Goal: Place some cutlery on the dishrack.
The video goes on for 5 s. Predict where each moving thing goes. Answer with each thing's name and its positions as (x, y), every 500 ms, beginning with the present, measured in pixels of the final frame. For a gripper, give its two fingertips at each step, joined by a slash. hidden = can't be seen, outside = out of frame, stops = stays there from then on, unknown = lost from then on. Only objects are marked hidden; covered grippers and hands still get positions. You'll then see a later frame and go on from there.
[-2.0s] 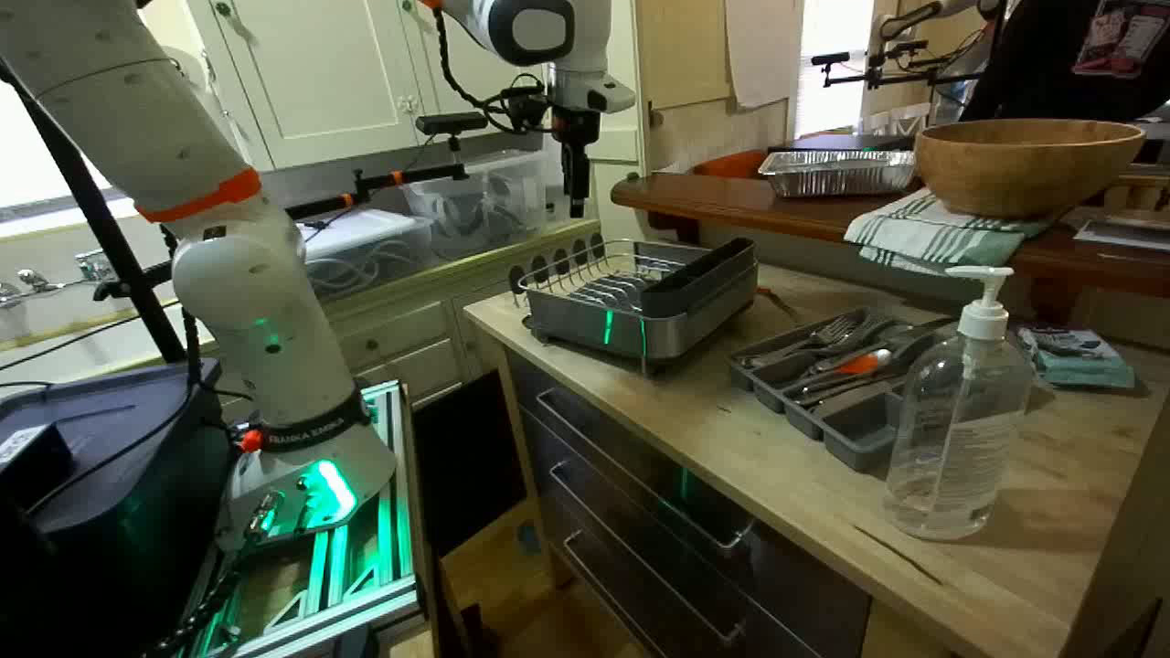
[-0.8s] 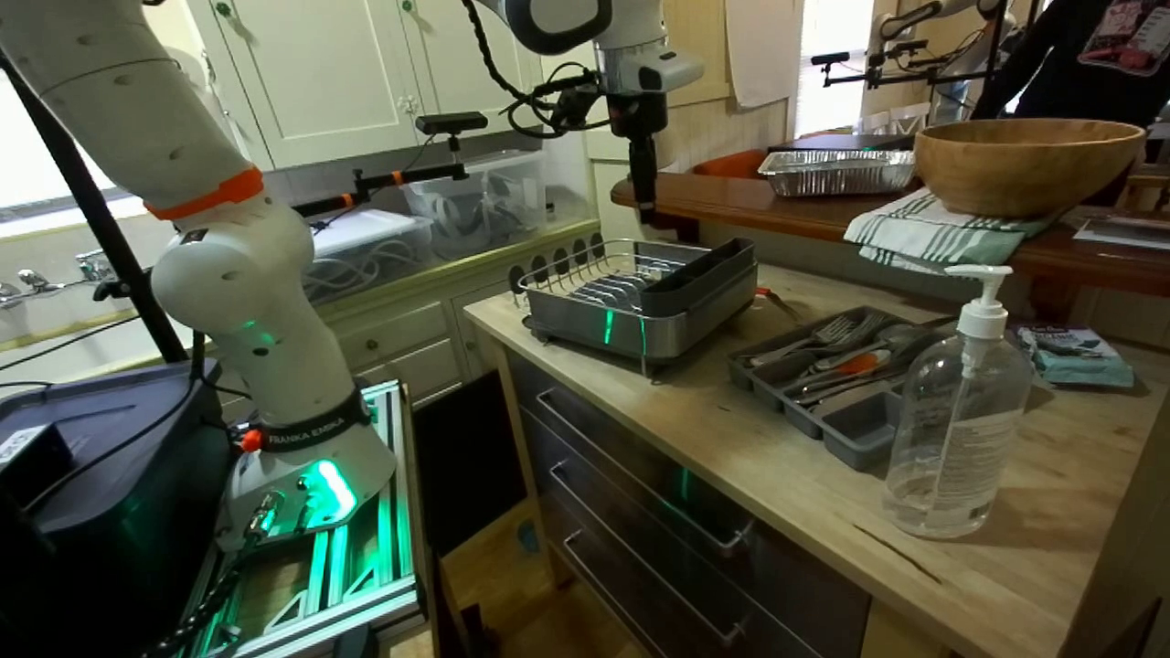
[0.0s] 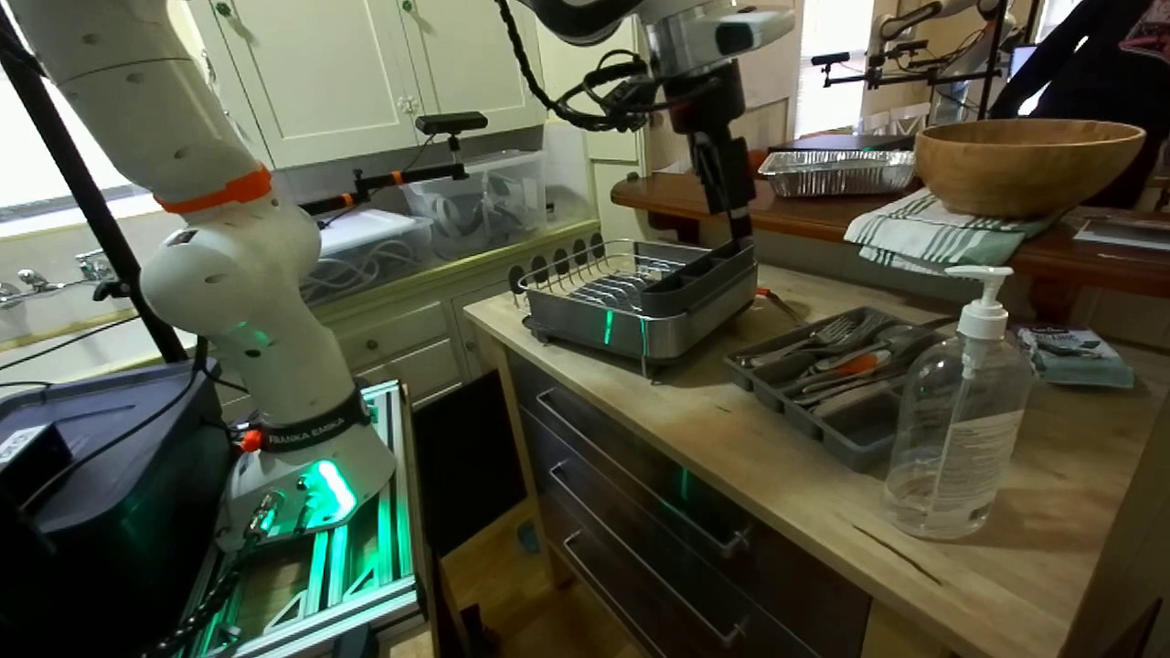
gripper: (739, 236)/(717, 215) (865, 285)/(802, 267) (876, 318)/(811, 298) (874, 328)/(812, 305) (831, 334)/(780, 309) (799, 350)/(770, 333) (816, 343)/(786, 328) (828, 349)/(799, 333) (826, 361)/(795, 342) (830, 353)/(804, 340) (827, 352)/(816, 346)

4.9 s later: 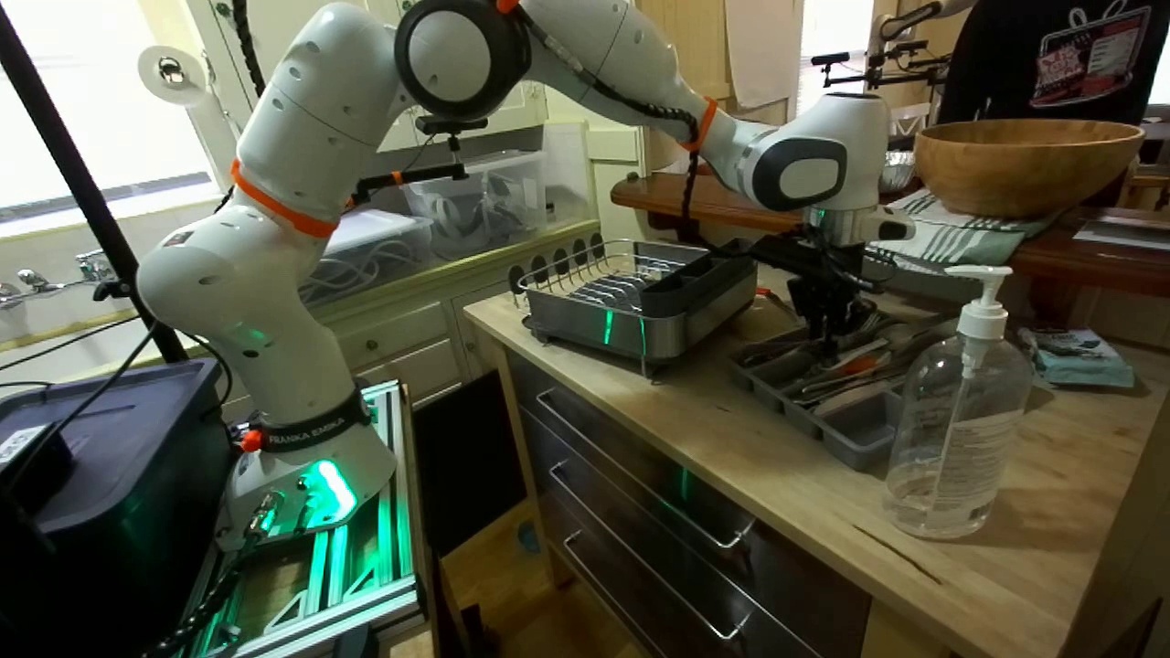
silver fork: (801, 345) (796, 339) (792, 330) (794, 307) (792, 277) (776, 228) (749, 198) (728, 199) (730, 214) (733, 229) (733, 235)
gripper: (829, 352)/(816, 346) (815, 345)/(808, 341) (812, 313)/(805, 311) (827, 291)/(820, 289) (806, 255)/(799, 254) (791, 199)/(783, 200) (761, 171)/(754, 171) (734, 174)/(727, 174) (730, 192)/(724, 192) (739, 205)/(733, 205) (737, 211)/(731, 211)

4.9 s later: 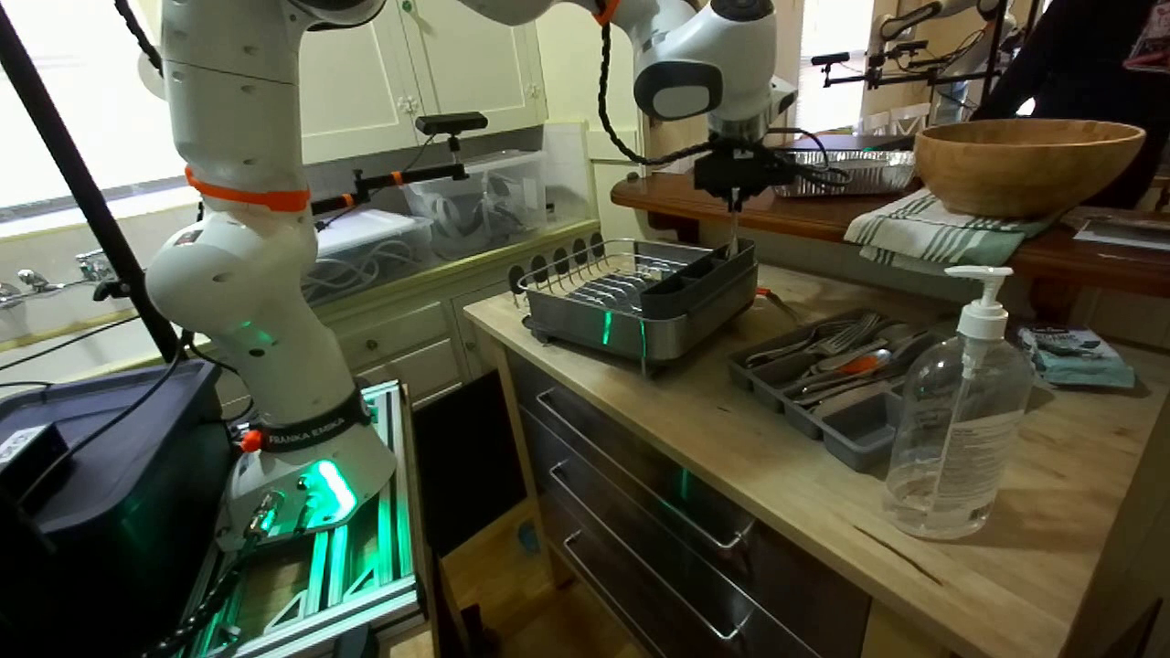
gripper: (737, 210)/(731, 211) (736, 205)/(730, 206) (728, 221)/(722, 221) (739, 230)/(733, 229) (753, 239)/(735, 237) (781, 249)/(733, 244) (807, 271)/(756, 258) (806, 275)/(760, 256) (796, 300)/(756, 279) (812, 331)/(772, 306) (817, 334)/(777, 307)

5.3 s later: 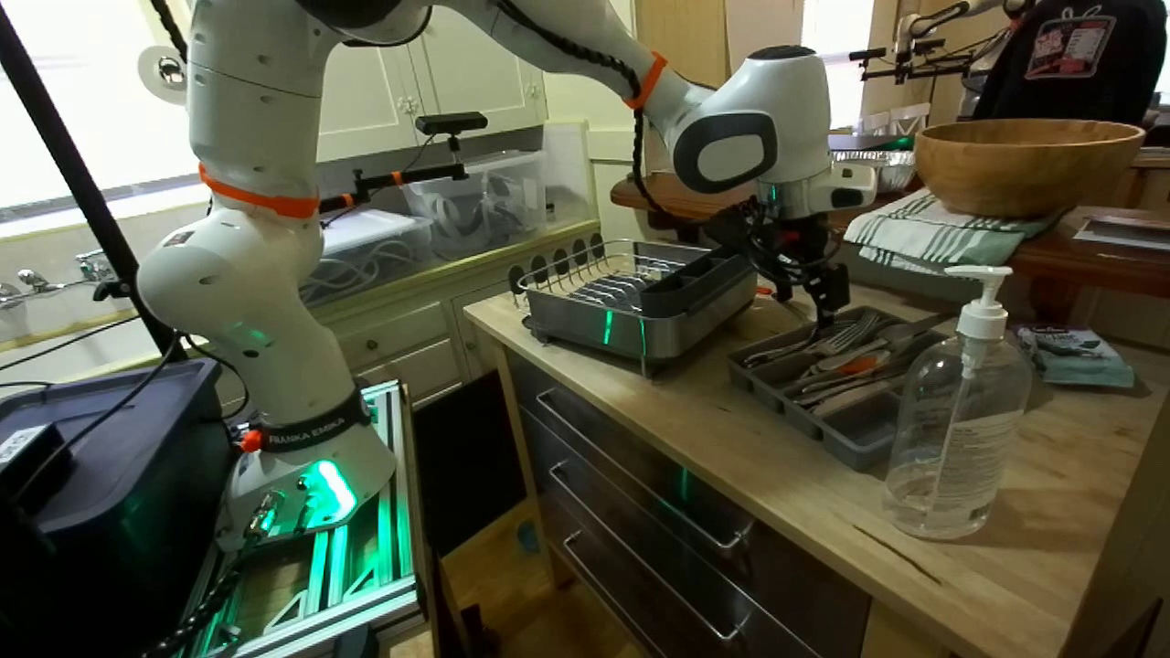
gripper: (825, 326)/(785, 302) (833, 341)/(807, 325) (848, 353)/(817, 334) (853, 349)/(827, 332) (857, 345)/(829, 328) (857, 338)/(826, 322) (855, 340)/(824, 323) (843, 348)/(819, 334) (824, 344)/(823, 343) (836, 349)/(830, 346) (844, 353)/(812, 338)

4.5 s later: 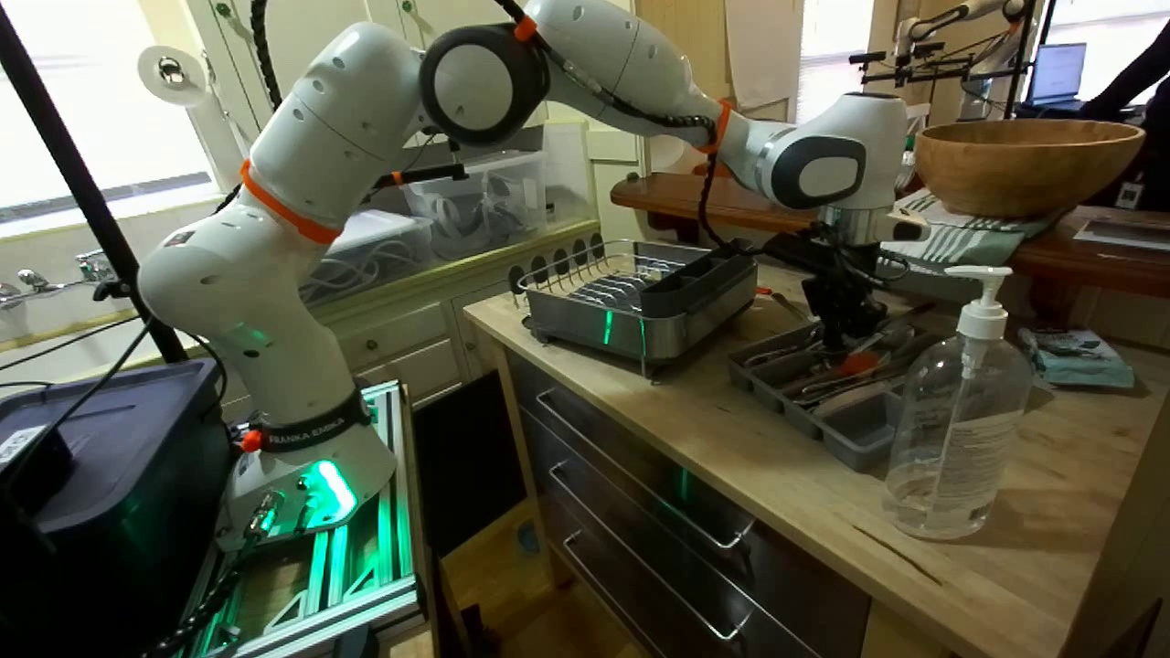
gripper: (838, 350)/(830, 346) (845, 353)/(811, 338) (851, 357)/(805, 337) (843, 363)/(804, 345) (820, 353)/(807, 346) (815, 343)/(814, 343) (836, 308)/(836, 308) (838, 321)/(821, 315) (850, 348)/(803, 330) (849, 356)/(799, 335) (843, 363)/(797, 343)

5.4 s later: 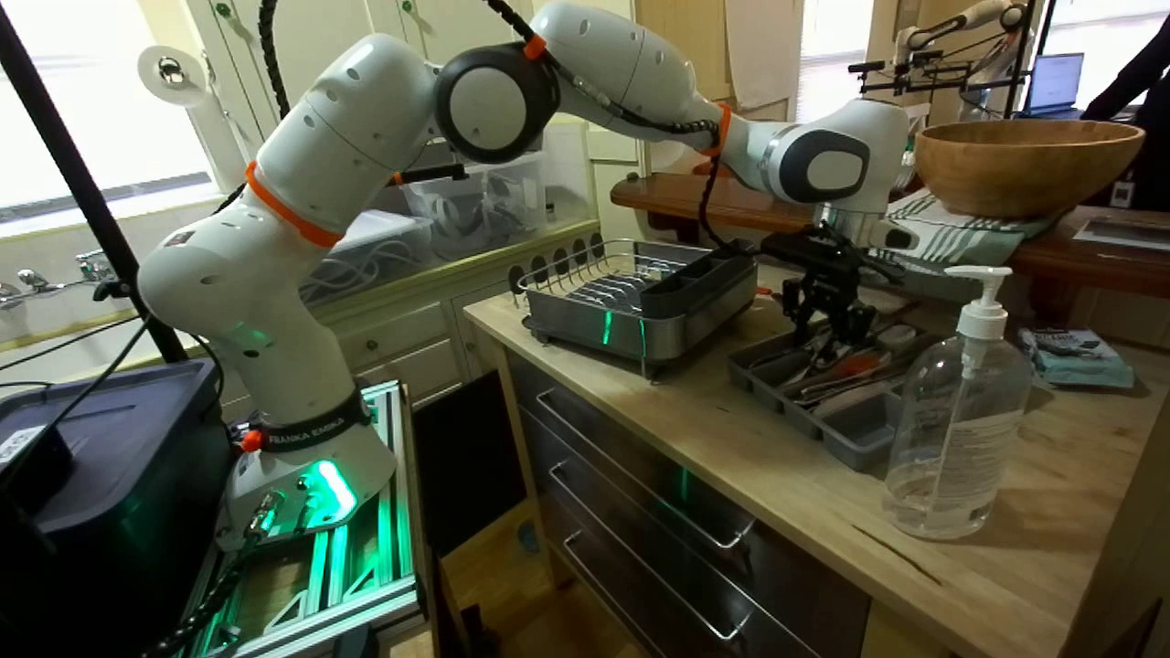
orange plastic spoon: (837, 369) (837, 369) (837, 369) (837, 369) (837, 369) (837, 369) (837, 371) (833, 370) (827, 370) (825, 360) (836, 313)
gripper: (823, 359)/(800, 348) (806, 346)/(806, 346) (826, 321)/(826, 320) (836, 297)/(835, 297) (835, 283)/(831, 282) (855, 315)/(821, 303) (861, 358)/(814, 333) (869, 374)/(828, 346) (872, 372)/(853, 359) (854, 363)/(845, 358) (872, 308)/(862, 304)

